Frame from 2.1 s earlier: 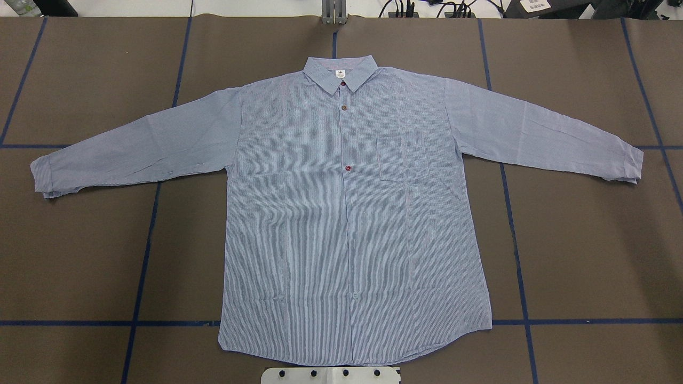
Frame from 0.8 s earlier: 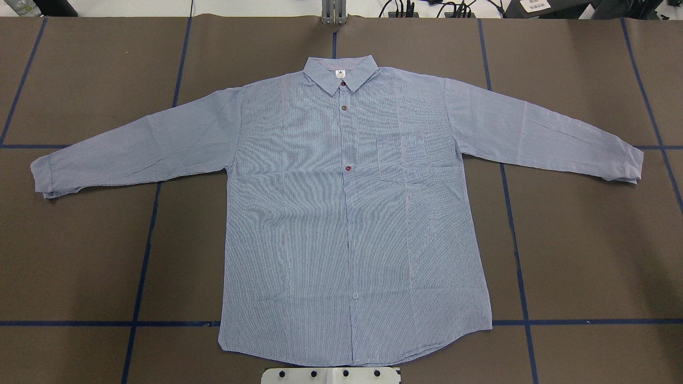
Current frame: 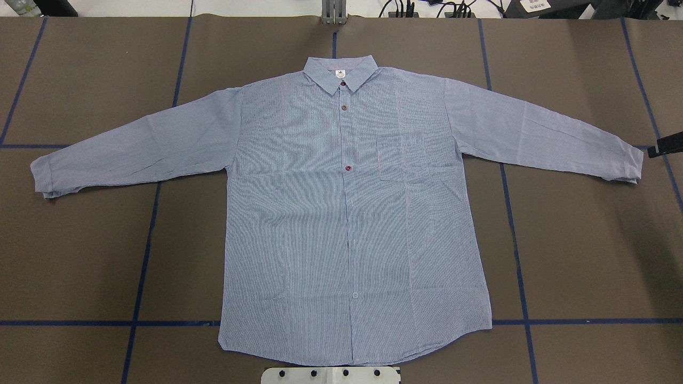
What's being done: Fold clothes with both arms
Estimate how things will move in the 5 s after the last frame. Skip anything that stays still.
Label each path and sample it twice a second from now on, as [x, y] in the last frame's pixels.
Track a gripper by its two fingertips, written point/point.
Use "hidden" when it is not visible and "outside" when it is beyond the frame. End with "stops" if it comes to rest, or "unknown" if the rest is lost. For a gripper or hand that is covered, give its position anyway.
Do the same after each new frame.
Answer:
light blue striped shirt: [344, 203] [344, 203] [344, 203] [344, 203] [344, 203] [344, 203] [343, 203] [341, 203] [335, 203] [329, 205] [324, 207]
robot's right gripper: [650, 154]/outside [627, 153]/[656, 156] [612, 162]/[637, 166] [611, 167]/[635, 170] [614, 170]/[638, 174] [616, 172]/[639, 177] [618, 172]/[627, 174] [600, 152]/[601, 152] [537, 109]/[538, 109] [455, 94]/[456, 94] [385, 81]/[386, 81]

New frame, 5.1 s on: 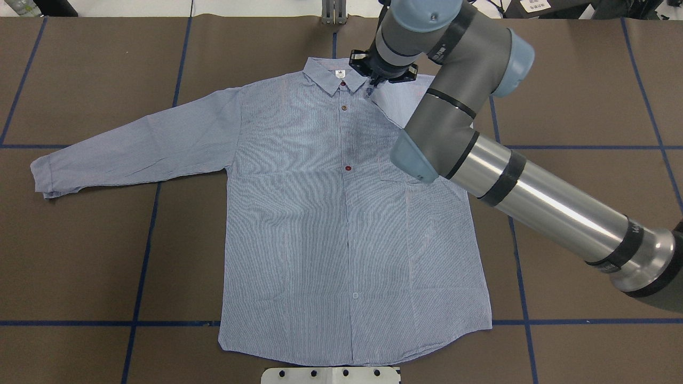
robot's right gripper: [374, 81]/[375, 81] [323, 95]/[324, 95] [302, 128]/[304, 128] [270, 136]/[292, 137] [269, 117]/[309, 118] [298, 108]/[335, 111] [302, 119]/[337, 127] [300, 131]/[332, 141] [285, 133]/[317, 143] [241, 128]/[270, 137] [218, 118]/[258, 128]

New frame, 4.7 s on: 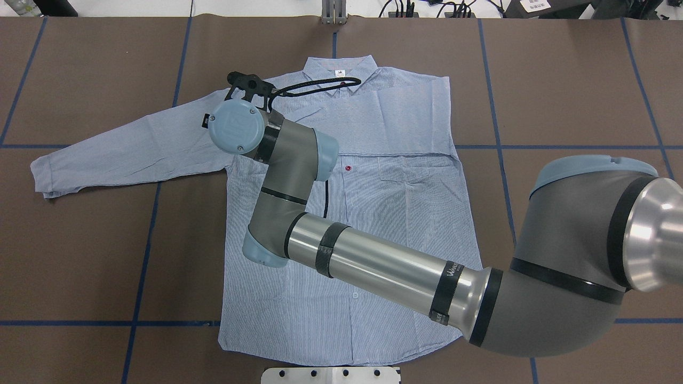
light blue striped shirt: [319, 210] [319, 210] [319, 210] [319, 210] [319, 210] [319, 210] [319, 210] [319, 210] [321, 210] [328, 211] [336, 211]
robot's left gripper: outside outside outside outside/[4, 139] [5, 160]/[38, 164] [27, 176]/[58, 178] [33, 181]/[59, 182] [42, 182]/[55, 183] [54, 177]/[55, 177] [87, 156]/[87, 156] [162, 117]/[163, 117]
robot's right gripper: [227, 127]/[257, 136] [230, 102]/[271, 110] [333, 54]/[376, 57] [482, 47]/[523, 41] [524, 57]/[564, 50] [525, 58]/[565, 51] [524, 58]/[564, 50] stops

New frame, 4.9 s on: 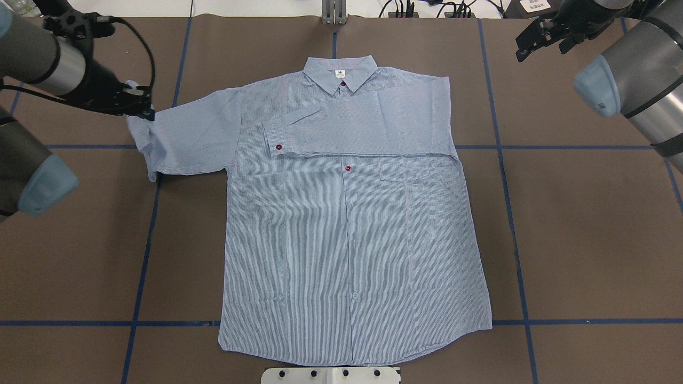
light blue striped shirt: [335, 211] [340, 213] [344, 214] [349, 216] stops
robot's left gripper: [151, 118]/[152, 118] [252, 117]/[253, 117] [321, 101]/[322, 101] [356, 125]/[357, 125] [379, 153]/[379, 152] [398, 176]/[414, 171] [395, 180]/[436, 168] [365, 186]/[408, 180] [287, 212]/[329, 209] [233, 247]/[276, 246] [211, 304]/[254, 300]
robot's right gripper: [519, 58]/[559, 51] [519, 60]/[558, 52] [518, 60]/[557, 52] [516, 61]/[556, 53] [514, 63]/[554, 56] [512, 65]/[551, 58] [504, 70]/[543, 64] [472, 106]/[514, 106] [466, 184]/[510, 185] [468, 250]/[511, 253] [475, 266]/[517, 269]

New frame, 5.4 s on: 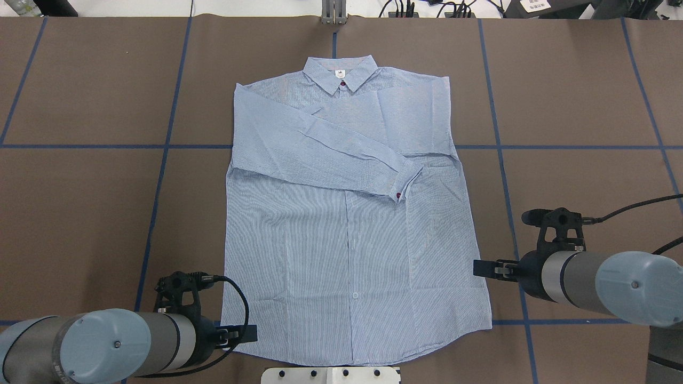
robot's left gripper: [209, 337]/[251, 332] [208, 349]/[245, 345] [210, 349]/[242, 345] [215, 345]/[239, 342] [216, 338]/[236, 336] [216, 337]/[236, 335] [222, 335]/[234, 334] [218, 335]/[229, 334] stops

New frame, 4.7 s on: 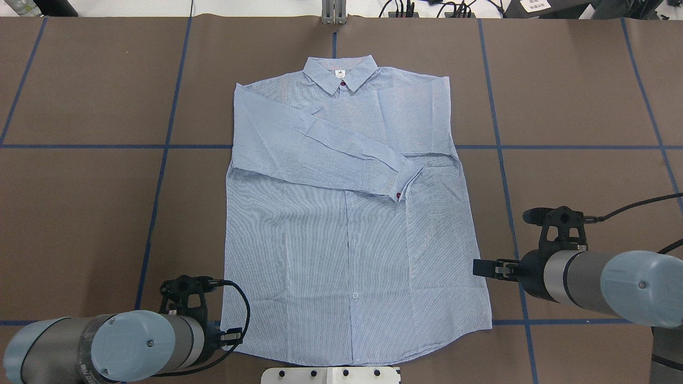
robot's right gripper: [476, 266]/[518, 269] [476, 266]/[518, 269] [476, 266]/[518, 269] [476, 266]/[519, 269] [484, 268]/[526, 272] [489, 278]/[530, 286] [483, 300]/[510, 308] [483, 314]/[497, 319] [481, 318]/[494, 322] [480, 318]/[491, 321] [477, 318]/[483, 320]

